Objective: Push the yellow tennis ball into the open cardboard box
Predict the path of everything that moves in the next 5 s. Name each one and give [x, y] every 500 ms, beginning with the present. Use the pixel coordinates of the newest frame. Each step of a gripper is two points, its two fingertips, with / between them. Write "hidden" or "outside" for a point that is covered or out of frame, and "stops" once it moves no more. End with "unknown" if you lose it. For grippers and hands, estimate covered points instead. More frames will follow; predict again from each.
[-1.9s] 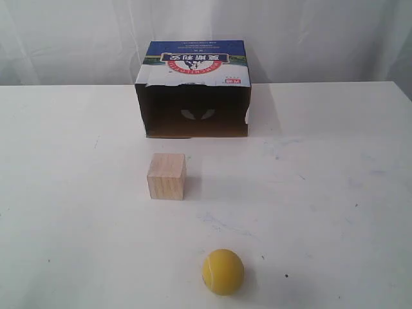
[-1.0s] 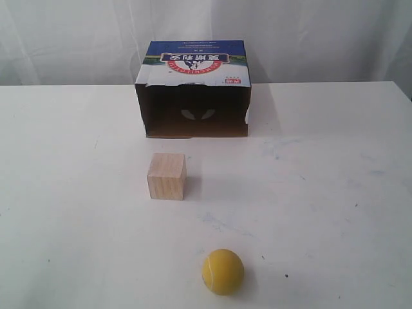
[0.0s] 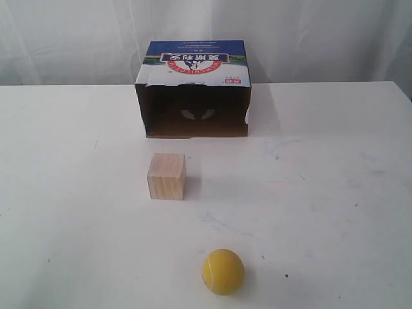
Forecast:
yellow tennis ball: [223, 272] [223, 272] [223, 272] [223, 272] [225, 265] [229, 253] [234, 244] [237, 238] [232, 216] [229, 188] [226, 154]
robot's right gripper: outside [292, 186]/[292, 186] [210, 272]/[210, 272] [218, 281]/[218, 281] [219, 264]/[219, 264] [218, 228]/[218, 228] [223, 225]/[223, 225] [233, 234]/[233, 234] [225, 176]/[225, 176] [223, 174]/[223, 174] [224, 159]/[224, 159]

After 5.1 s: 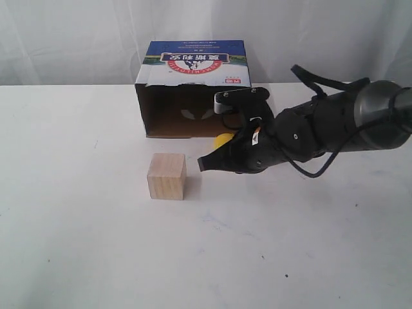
yellow tennis ball: [225, 147] [225, 129] [209, 107] [193, 97] [178, 86] [171, 97] [183, 104] [189, 105] [178, 103] [172, 96] [180, 89]
robot's right gripper: [227, 161]/[227, 161] [226, 130]/[226, 130] [223, 110]/[223, 110] [244, 146]/[244, 146] outside outside outside stops

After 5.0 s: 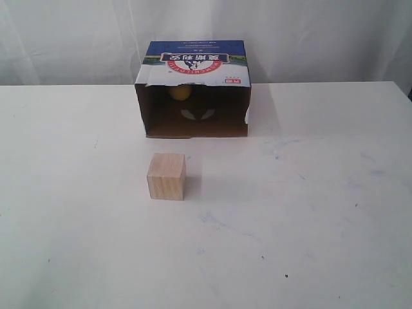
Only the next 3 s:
yellow tennis ball: [180, 89] [183, 87] [185, 90] [180, 91] [176, 92] [173, 94] [175, 97]

